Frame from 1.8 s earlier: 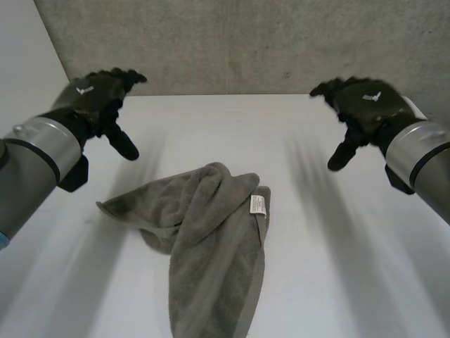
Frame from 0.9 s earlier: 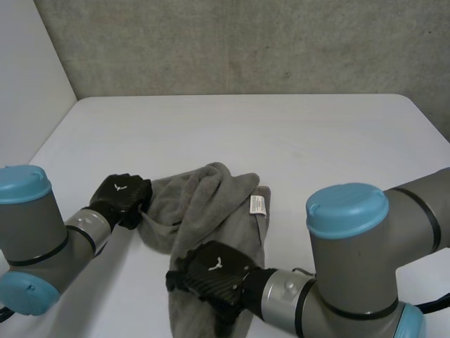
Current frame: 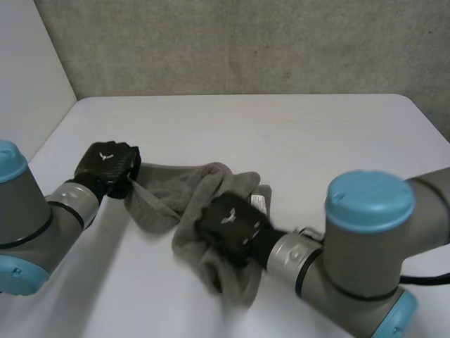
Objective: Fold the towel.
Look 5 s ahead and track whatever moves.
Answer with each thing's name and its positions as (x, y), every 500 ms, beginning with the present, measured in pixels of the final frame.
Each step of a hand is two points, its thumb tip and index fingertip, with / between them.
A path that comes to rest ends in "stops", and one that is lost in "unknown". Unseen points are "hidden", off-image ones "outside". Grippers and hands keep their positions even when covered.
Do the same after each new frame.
gray towel: (207, 219) (208, 223) (209, 227) (212, 229) (222, 191) (224, 199) (224, 60) (229, 170) (232, 216) stops
left hand: (128, 187)/(134, 179) (129, 190)/(135, 181) (131, 193)/(137, 184) (132, 196)/(138, 187) (116, 163)/(122, 155) (125, 150)/(133, 143) (100, 39)/(108, 27) (117, 123)/(127, 104) (127, 188)/(142, 142) (121, 250)/(149, 198) (117, 269)/(143, 234)
right hand: (221, 258)/(199, 238) (211, 286)/(187, 270) (202, 315)/(175, 301) (193, 337)/(168, 326) (277, 177)/(259, 164) (321, 136)/(310, 126) (361, 21)/(349, 6) (335, 108)/(324, 98) (326, 149)/(314, 141) (326, 157)/(314, 148) (324, 161)/(312, 152)

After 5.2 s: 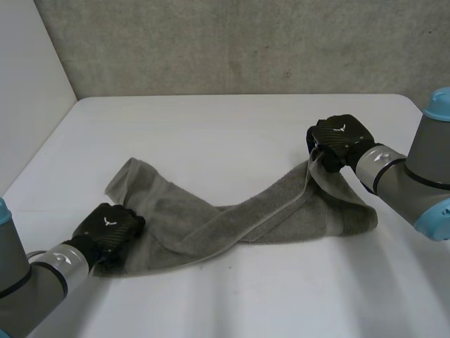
gray towel: (231, 219) (230, 220) (241, 212) (247, 214) (234, 190) (217, 159) (218, 155) (218, 155) (218, 155) (219, 152) (227, 152)
left hand: (117, 263)/(138, 235) (117, 260)/(133, 241) (118, 221)/(127, 206) (125, 203)/(135, 193) (129, 191)/(140, 183) (133, 180)/(142, 172) (126, 171)/(135, 161) (131, 173)/(140, 156) (134, 187)/(147, 138) (135, 196)/(150, 145) (139, 199)/(154, 162)
right hand: (323, 163)/(311, 154) (323, 165)/(311, 155) (327, 148)/(317, 139) (359, 159)/(345, 152) (348, 162)/(333, 153) (323, 161)/(309, 151) (331, 204)/(306, 159) (314, 209)/(303, 156) (319, 194)/(312, 163) (337, 168)/(331, 151) (371, 142)/(364, 130)

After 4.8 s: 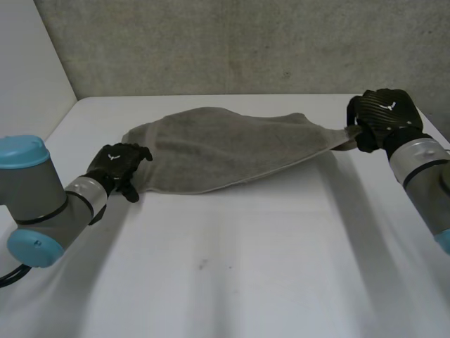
gray towel: (220, 148) (237, 158) (241, 162) (245, 165) (244, 195) (241, 188) (239, 141) (239, 144) (242, 193) (247, 200) (249, 195)
left hand: (135, 200)/(150, 159) (146, 198)/(160, 167) (154, 204)/(166, 183) (151, 196)/(162, 181) (132, 224)/(145, 213) (126, 216)/(139, 205) (136, 157)/(147, 142) (138, 167)/(148, 151) (120, 226)/(134, 214) (132, 205)/(145, 195) (142, 187)/(161, 166)
right hand: (358, 142)/(351, 130) (390, 142)/(382, 130) (386, 153)/(377, 141) (386, 158)/(377, 147) (418, 187)/(406, 180) (419, 184)/(405, 176) (383, 142)/(370, 131) (369, 158)/(356, 144) (405, 188)/(390, 175) (393, 172)/(380, 159) (374, 167)/(360, 142)

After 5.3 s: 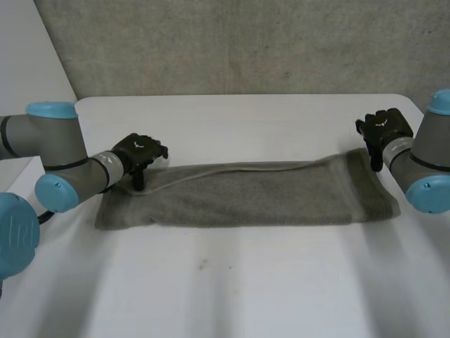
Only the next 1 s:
left hand: (139, 189)/(166, 157) (126, 168)/(162, 118) (129, 206)/(163, 149)
right hand: (376, 169)/(359, 132) (394, 157)/(373, 99) (386, 209)/(369, 176)

